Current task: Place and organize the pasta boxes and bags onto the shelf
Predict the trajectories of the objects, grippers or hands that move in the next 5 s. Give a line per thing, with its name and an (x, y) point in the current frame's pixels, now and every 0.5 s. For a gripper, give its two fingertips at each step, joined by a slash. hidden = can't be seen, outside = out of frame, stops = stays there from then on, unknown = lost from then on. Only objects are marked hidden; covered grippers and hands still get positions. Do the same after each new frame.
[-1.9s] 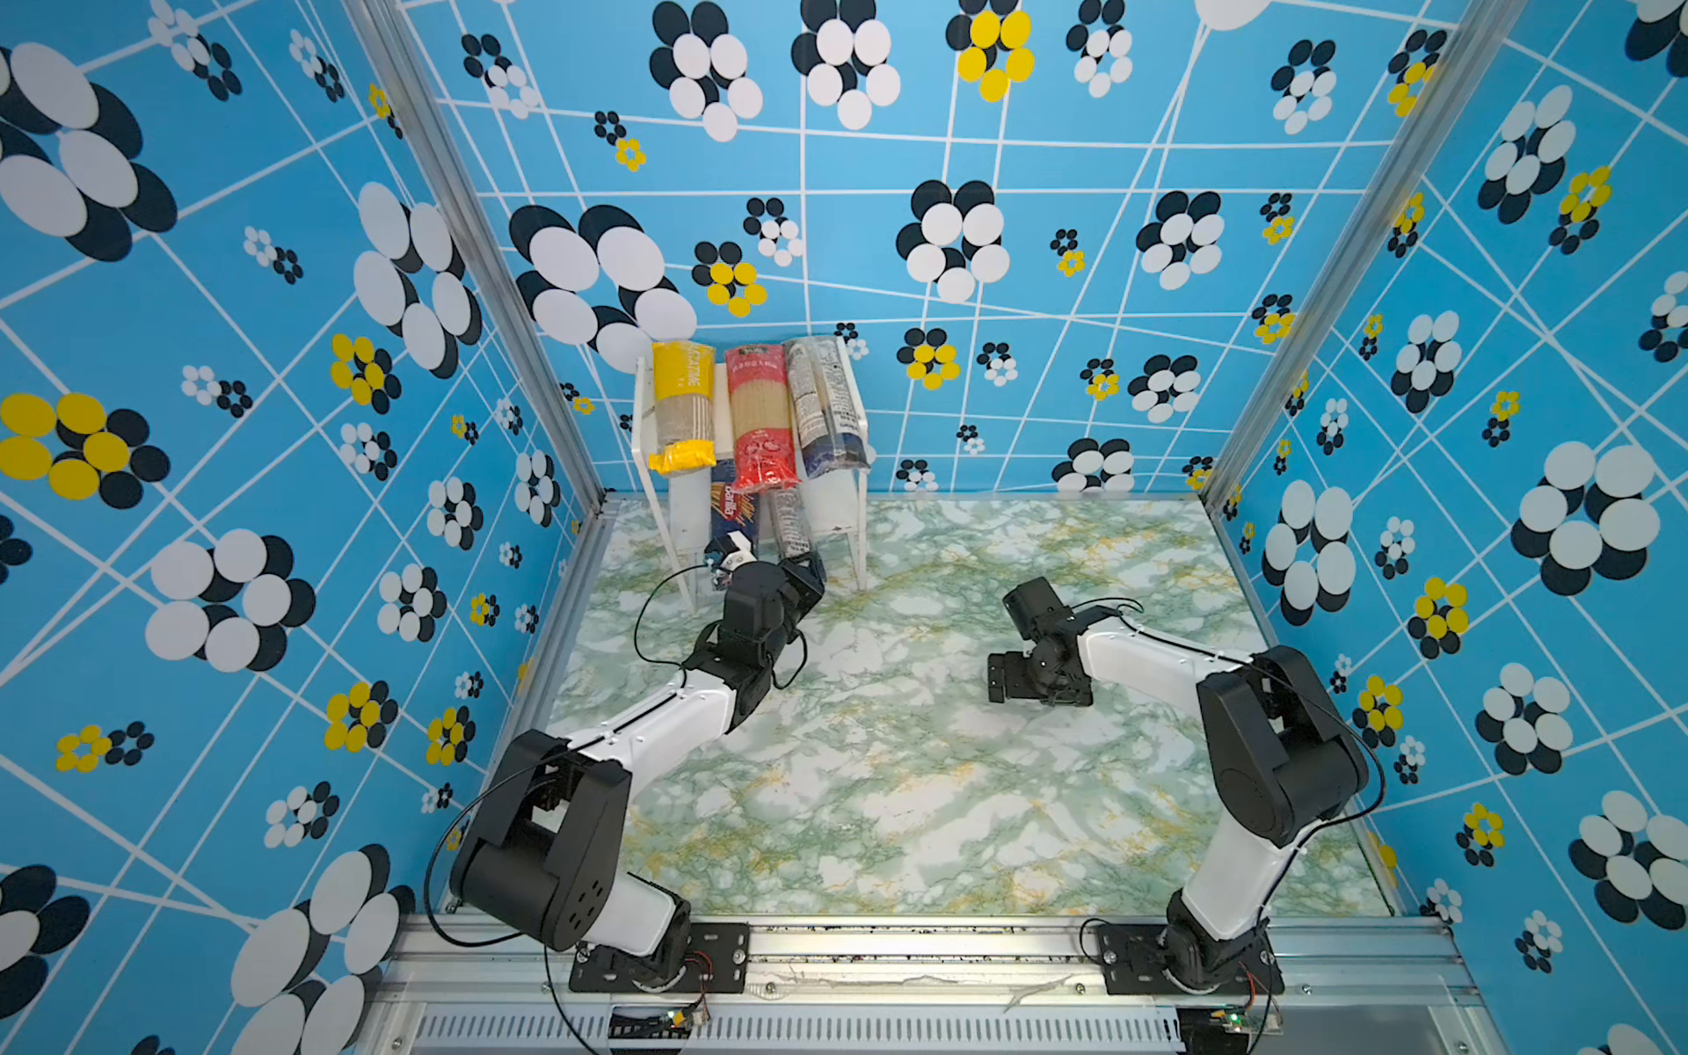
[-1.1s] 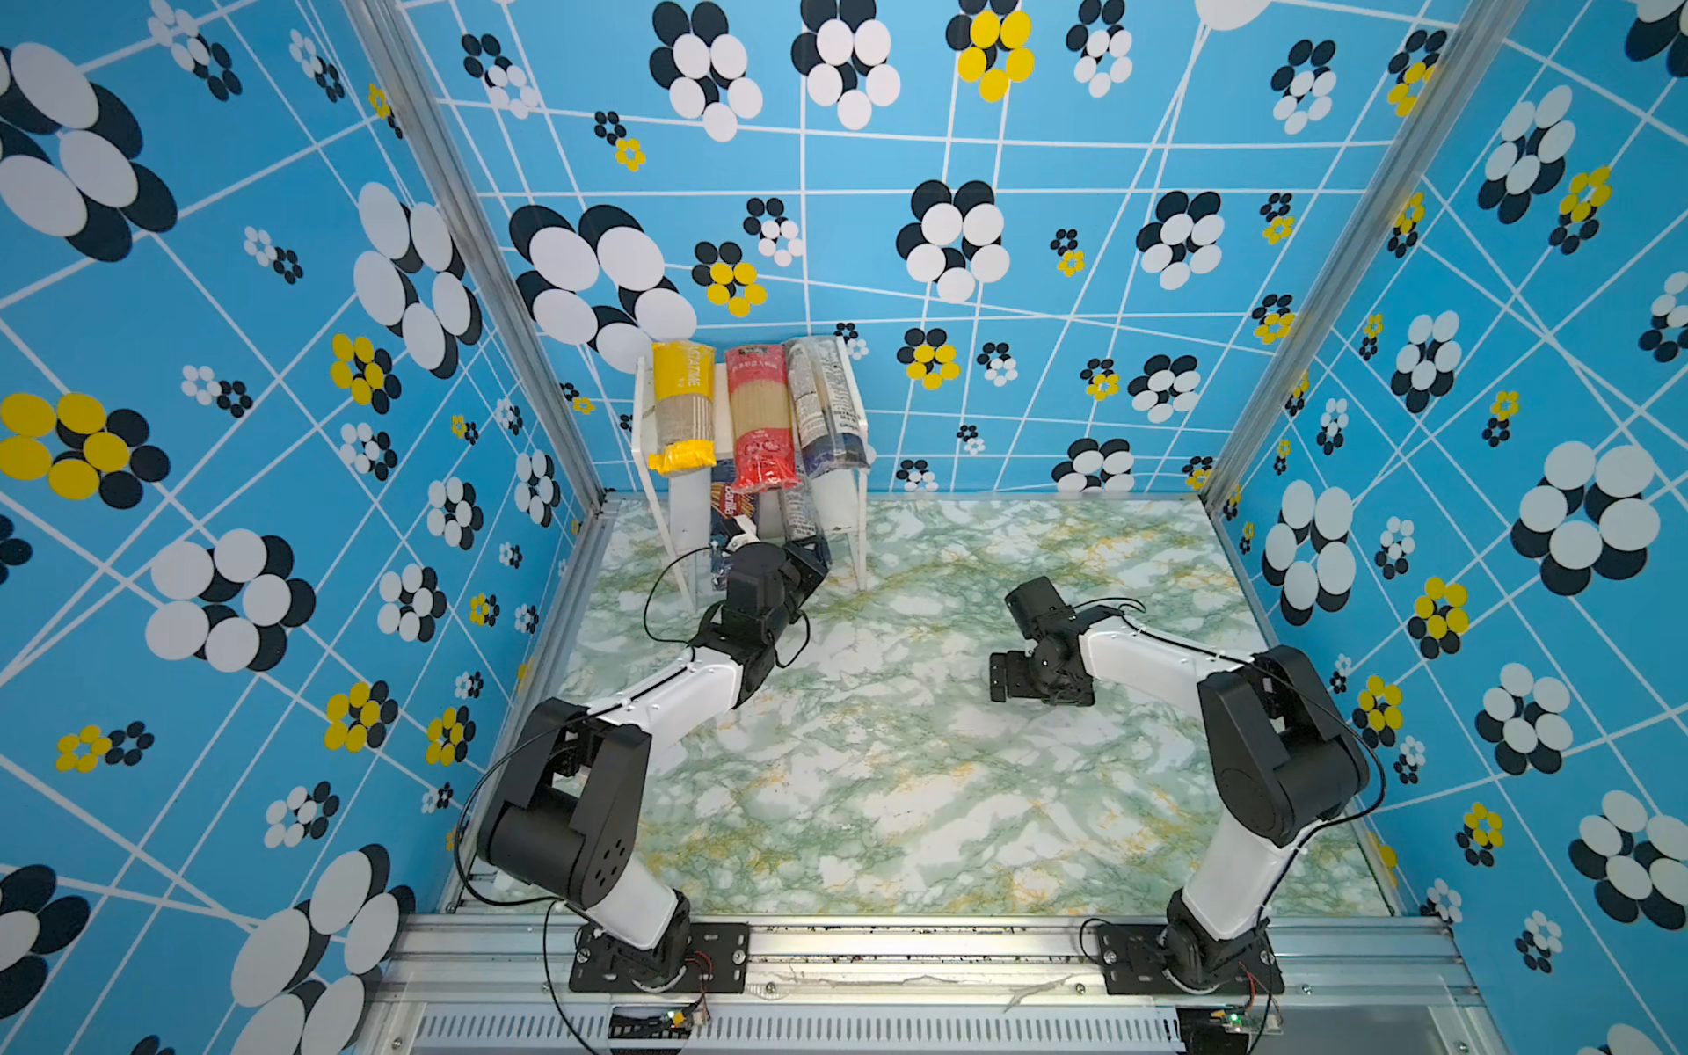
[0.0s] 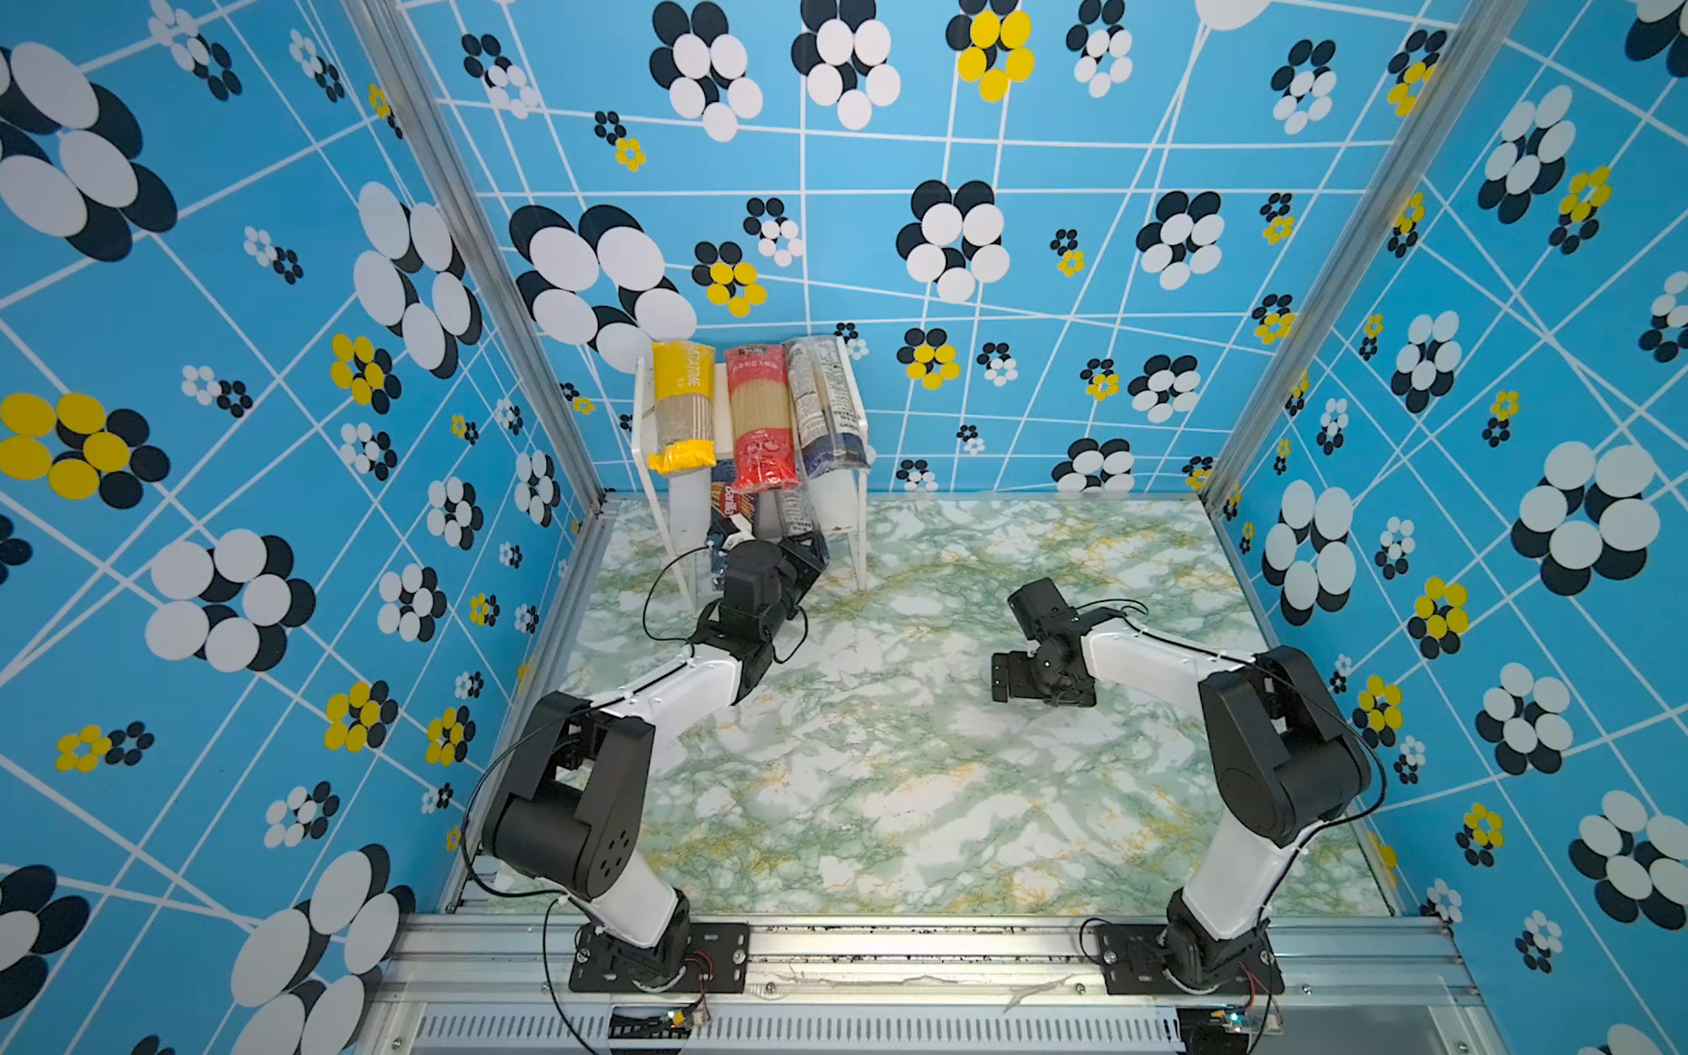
robot's left gripper: (802, 543)/(812, 530) (802, 536)/(813, 521) (799, 536)/(812, 518) (798, 527)/(813, 506) (799, 529)/(819, 508) (807, 588)/(851, 567) (770, 672)/(822, 659) (741, 698)/(794, 684) stops
robot's right gripper: (999, 691)/(1059, 694) (999, 691)/(1060, 694) (999, 691)/(1059, 694) (999, 691)/(1060, 694) (994, 684)/(1054, 688) (947, 636)/(1001, 636) (899, 568)/(949, 572) (867, 550)/(918, 557) (848, 547)/(899, 554) (842, 549)/(893, 556) (871, 577)/(926, 570)

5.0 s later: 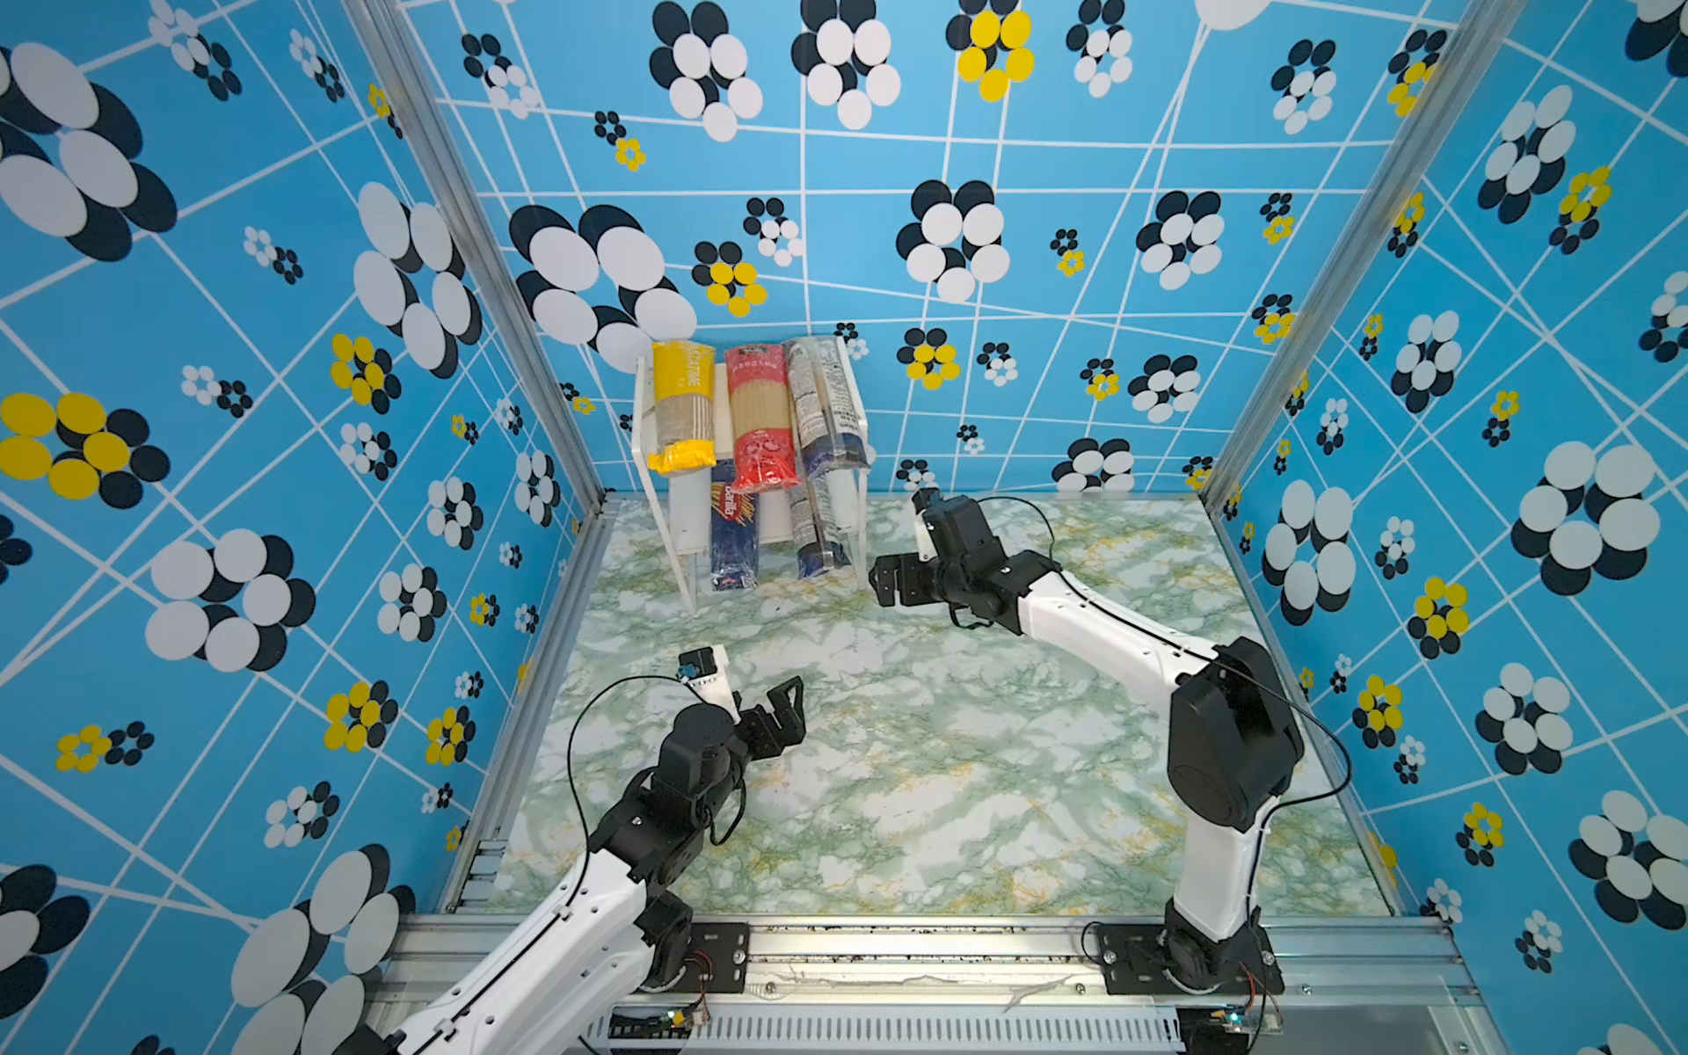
robot's left gripper: (742, 692)/(800, 680) (714, 653)/(778, 643) (662, 615)/(733, 604) (624, 599)/(693, 583) (635, 614)/(699, 601) (632, 637)/(695, 626) (640, 643)/(700, 632) (657, 635)/(718, 631) (673, 631)/(734, 631) stops
robot's right gripper: (871, 577)/(926, 570) (968, 603)/(1025, 590) (1055, 621)/(1116, 620) (1115, 643)/(1178, 652) (1116, 649)/(1178, 660) (1120, 635)/(1182, 648) (1118, 628)/(1178, 640) (1102, 630)/(1162, 637) stops

